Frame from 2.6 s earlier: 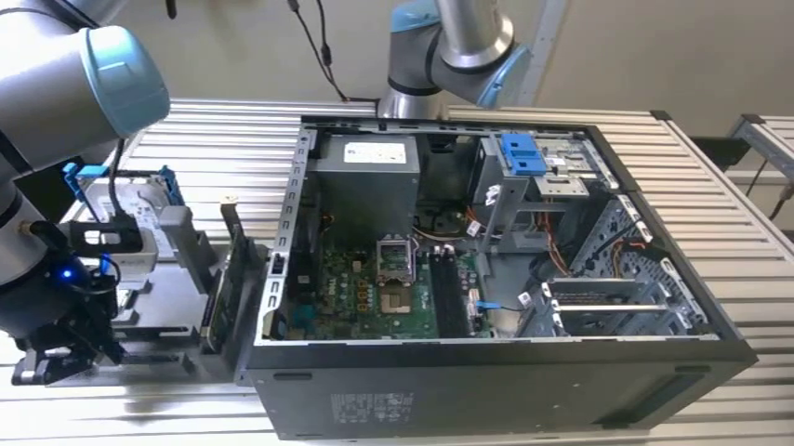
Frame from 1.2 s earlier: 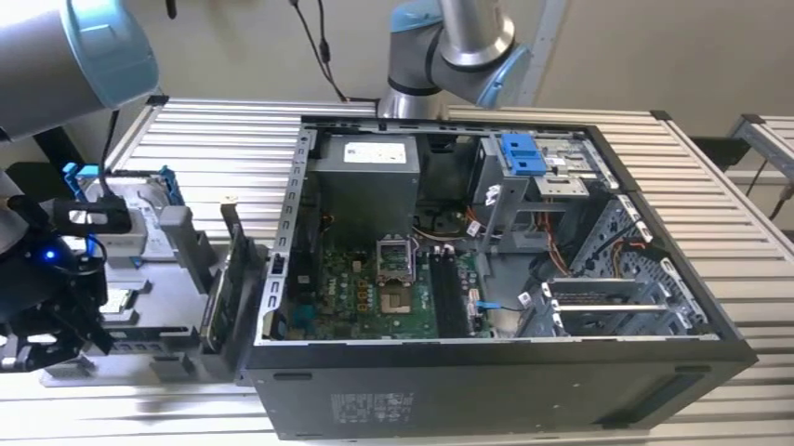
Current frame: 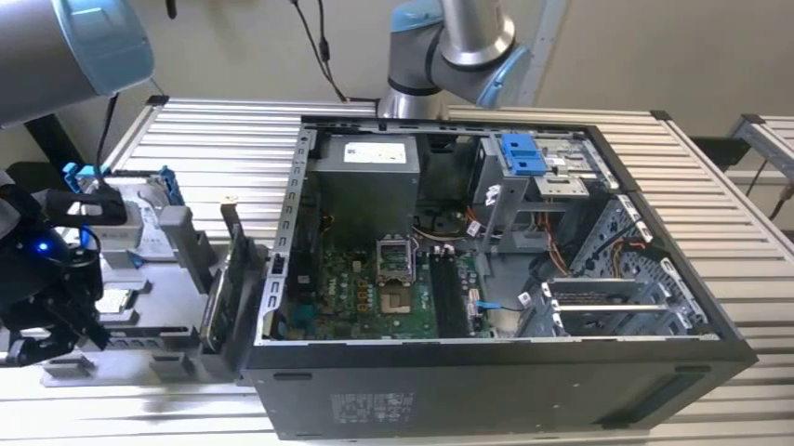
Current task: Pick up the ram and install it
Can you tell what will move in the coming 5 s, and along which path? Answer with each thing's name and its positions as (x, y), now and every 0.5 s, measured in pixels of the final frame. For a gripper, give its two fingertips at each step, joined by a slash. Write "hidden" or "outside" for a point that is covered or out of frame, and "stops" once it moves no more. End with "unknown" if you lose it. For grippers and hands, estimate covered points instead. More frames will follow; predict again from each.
RAM stick: (99, 343) (97, 341) (95, 339) (93, 337) (91, 334) (89, 332) (88, 331) (87, 330) (86, 328) (83, 326) (80, 323)
gripper: (100, 348)/(99, 352) (98, 345)/(96, 349) (95, 343)/(93, 347) (93, 340)/(91, 344) (91, 338)/(89, 342) (89, 337)/(87, 340) (88, 336)/(86, 340) (87, 335)/(85, 339) (86, 334)/(84, 338) (84, 332)/(82, 336) (80, 328)/(78, 332)

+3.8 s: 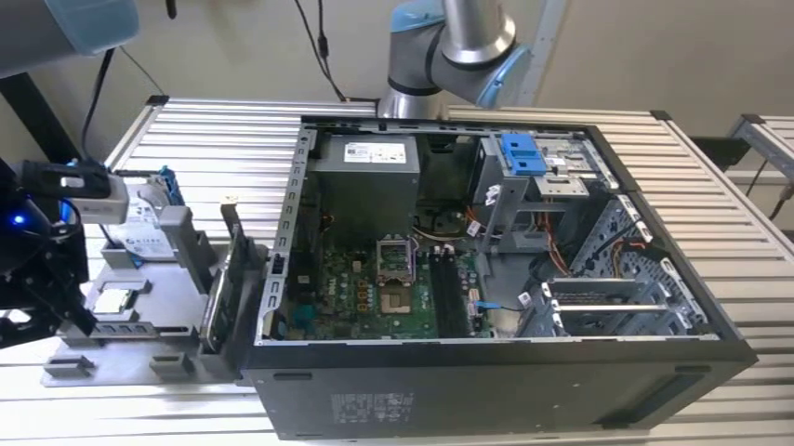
RAM stick: (87, 330) (84, 327) (81, 324) (78, 321) (76, 318) (73, 315) (69, 312) (66, 309) (63, 306) (61, 304) (56, 299)
gripper: (86, 334)/(84, 338) (85, 333)/(83, 337) (82, 330)/(80, 334) (78, 325)/(75, 329) (75, 323)/(73, 327) (73, 321)/(71, 325) (70, 318)/(68, 322) (66, 314)/(64, 318) (63, 311)/(60, 315) (61, 310)/(59, 314) (57, 306)/(55, 310)

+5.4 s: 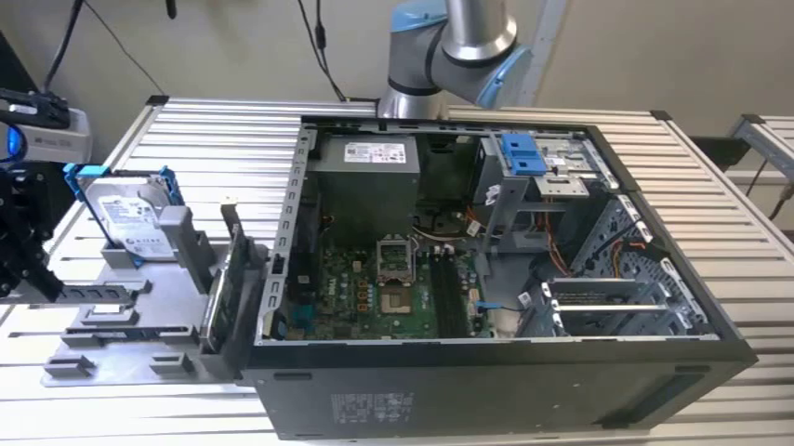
RAM stick: (52, 294) (46, 288) (38, 280) (29, 271) (22, 262) (15, 254) (9, 247) (3, 239) (0, 234) stops
gripper: (52, 301)/(49, 305) (45, 295)/(43, 299) (37, 287)/(34, 291) (28, 277)/(25, 282) (19, 269)/(16, 273) (11, 261)/(7, 265) (2, 252)/outside outside outside stops

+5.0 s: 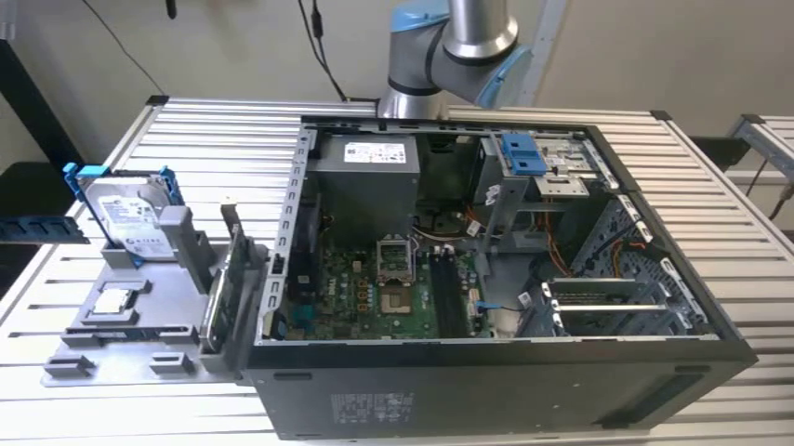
RAM stick: (0, 230) (1, 230) (1, 229) (10, 229) (23, 229) (38, 229) (60, 229) (81, 228) (102, 228) (122, 228) (145, 228)
gripper: outside outside outside (4, 236)/(1, 240) (18, 236)/(14, 240) (36, 235)/(33, 240) (59, 235)/(56, 240) (80, 235)/(77, 239) (102, 235)/(100, 239) (125, 234)/(122, 239) (146, 234)/(144, 238)

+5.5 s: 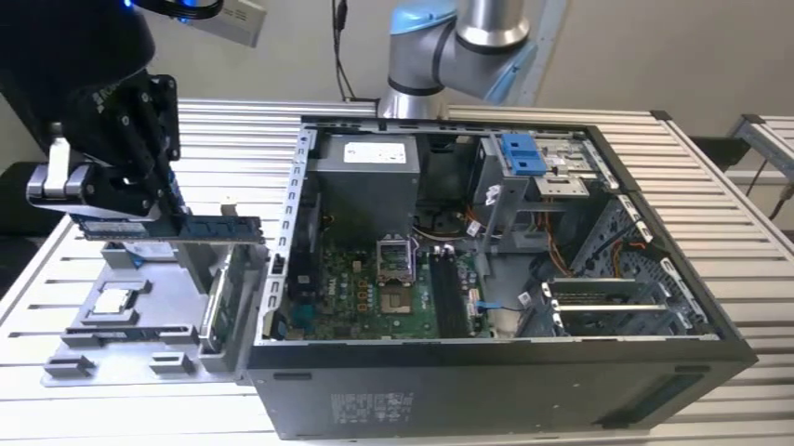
RAM stick: (169, 228) (190, 228) (211, 228) (233, 228) (258, 228) (285, 228) (311, 227) (336, 226) (362, 226) (386, 226) (410, 226)
gripper: (170, 234)/(168, 238) (192, 233)/(191, 237) (214, 233)/(213, 237) (236, 233)/(235, 237) (261, 232)/(260, 236) (287, 232)/(286, 236) (314, 232)/(313, 236) (339, 231)/(339, 235) (363, 231)/(363, 235) (383, 230)/(383, 234) (406, 230)/(406, 234)

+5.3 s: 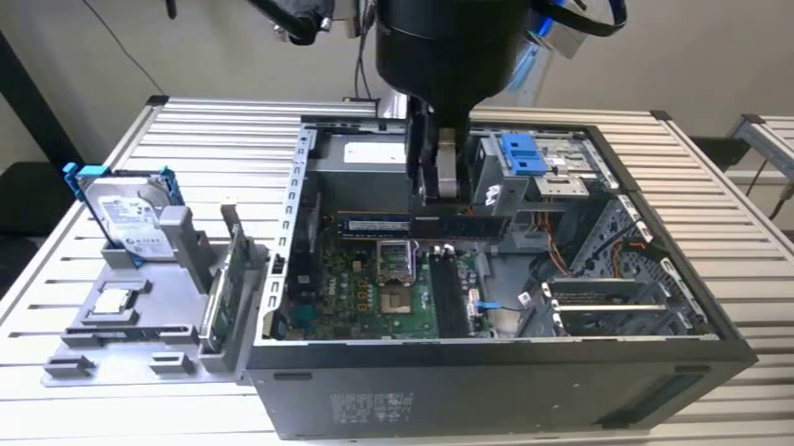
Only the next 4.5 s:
RAM stick: (424, 227) (449, 227) (472, 227) (494, 227) (511, 226) (521, 224) (522, 221) (523, 218) stops
gripper: (421, 230)/(421, 233) (445, 229)/(446, 233) (467, 229)/(468, 233) (487, 229)/(488, 233) (505, 228)/(506, 232) (518, 228)/(519, 232) (521, 228)/(522, 232) (521, 228)/(522, 232) (519, 223)/(521, 227) (515, 212)/(516, 216)

